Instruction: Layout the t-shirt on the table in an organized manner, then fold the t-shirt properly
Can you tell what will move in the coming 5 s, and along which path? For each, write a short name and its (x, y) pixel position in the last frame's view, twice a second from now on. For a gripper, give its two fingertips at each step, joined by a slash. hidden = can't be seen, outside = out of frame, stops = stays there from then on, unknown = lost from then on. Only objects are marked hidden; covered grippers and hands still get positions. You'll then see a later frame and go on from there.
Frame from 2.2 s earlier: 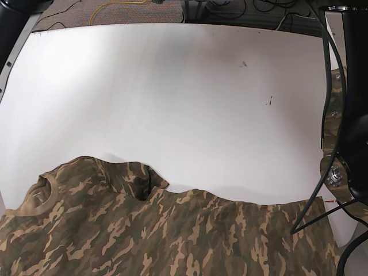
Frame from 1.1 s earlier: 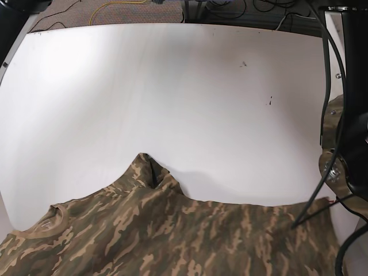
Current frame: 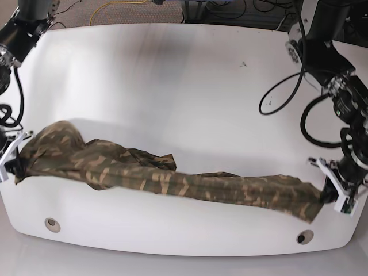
camouflage t-shirt: (155, 172) (167, 142) (166, 140) stops
robot's left gripper: (324, 204)/(324, 204) (332, 147)/(332, 147) (326, 178)/(326, 178) (287, 157)/(276, 150) (265, 128)/(249, 119) (252, 116)/(237, 108) (235, 113)/(221, 104) (232, 114)/(218, 105) (218, 109)/(209, 103) (229, 118)/(219, 110) (237, 126)/(222, 114)
robot's right gripper: (18, 173)/(17, 174) (35, 129)/(34, 129) (26, 145)/(25, 145) (28, 141)/(27, 142) (31, 140)/(30, 140) stops

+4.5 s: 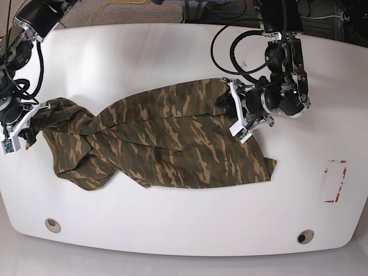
camouflage t-shirt: (164, 138) (164, 137) (164, 137) (164, 137) (164, 137) (164, 137) (164, 137) (164, 137) (164, 138) (162, 142) (162, 145)
robot's left gripper: (229, 118)/(219, 110) (237, 126)/(222, 114) (228, 119)/(214, 109) (216, 114)/(203, 103) (215, 113)/(204, 104) (221, 114)/(209, 103) (221, 110)/(208, 100) (218, 110)/(209, 103) (214, 109)/(213, 109) (235, 130)/(234, 129) (272, 141)/(271, 140)
robot's right gripper: (32, 139)/(31, 139) (31, 139)/(30, 139) (32, 139)/(30, 139) (31, 139)/(30, 139) (31, 139)/(30, 139) (31, 139)/(30, 139) (31, 139)/(30, 140) (31, 139)/(30, 140) (31, 139)/(30, 140) (31, 139)/(30, 139) (36, 127)/(35, 127)

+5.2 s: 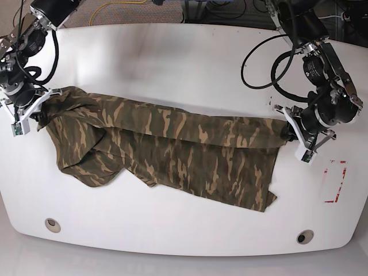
camouflage t-shirt: (163, 147) (158, 158) (171, 192) (185, 226) (191, 251) (171, 241) (150, 230) (144, 207) (160, 164) (164, 144) (166, 162)
robot's left gripper: (282, 141)/(282, 141) (289, 199)/(289, 198) outside outside outside outside outside (304, 248)/(303, 247) (286, 169)/(285, 168) (284, 125)/(284, 124) (292, 188)/(291, 188)
robot's right gripper: (43, 121)/(42, 121) (35, 157)/(33, 157) (17, 245)/(16, 245) outside outside outside outside (7, 227)/(6, 227) (40, 154)/(39, 154) (60, 112)/(59, 112) (45, 150)/(43, 150)

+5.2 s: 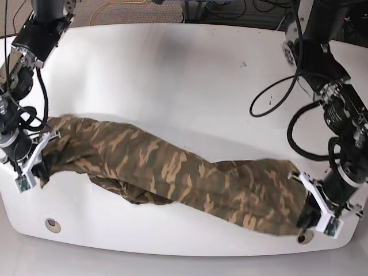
camouflage t-shirt: (167, 172) (152, 213) (170, 243) (176, 248) (161, 233) (155, 201) (155, 160) (168, 140) (174, 118) (175, 115) (175, 115)
robot's left gripper: (300, 225)/(299, 225) outside outside outside outside (303, 247)/(302, 247) (287, 164)/(287, 163) (297, 123)/(296, 122) (301, 69)/(300, 68) (317, 91)/(316, 90) (326, 76)/(325, 76)
robot's right gripper: (44, 175)/(43, 175) (18, 261)/(16, 261) outside outside outside (7, 217)/(6, 218) (39, 142)/(38, 143) (49, 113)/(47, 113) (64, 76)/(63, 76) (64, 85)/(63, 85) (60, 73)/(59, 73)

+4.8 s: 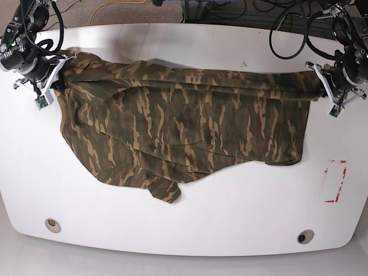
camouflage t-shirt: (175, 121) (175, 108) (172, 98) (170, 94) (170, 94) (170, 94) (170, 94) (172, 96) (176, 100) (177, 104) (177, 106)
robot's left gripper: (320, 95)/(319, 95) (321, 54)/(321, 54) (328, 24)/(327, 24) (341, 60)/(341, 60) (329, 93)/(328, 92) (310, 105)/(298, 100) (292, 105)/(280, 100) (287, 105)/(276, 100) (301, 126)/(291, 122) (287, 156)/(276, 151) (285, 169)/(274, 163)
robot's right gripper: (60, 86)/(59, 86) (62, 62)/(61, 63) (61, 51)/(60, 51) (58, 65)/(57, 65) (58, 67)/(57, 68) (58, 67)/(57, 67) (59, 67)/(58, 68) (61, 68)/(60, 68) (61, 69)/(60, 70) (60, 75)/(59, 76) (67, 74)/(66, 74)

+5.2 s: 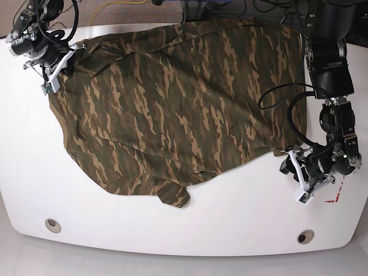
camouflage t-shirt: (177, 106) (177, 106) (177, 106) (177, 106) (180, 112) (182, 122) stops
robot's left gripper: (294, 179)/(282, 172) (302, 140)/(289, 132) (296, 102)/(284, 96) (291, 100)/(279, 95) (290, 124)/(280, 119) (289, 147)/(279, 142) (288, 157)/(278, 151) (318, 149)/(307, 142) (327, 102)/(315, 98) (308, 73)/(297, 68) (306, 62)/(295, 58)
robot's right gripper: (70, 73)/(69, 73) (69, 79)/(68, 80) (68, 80)/(67, 81) (68, 80)/(67, 81) (69, 80)/(68, 80) (72, 81)/(71, 81) (77, 79)/(76, 79) stops

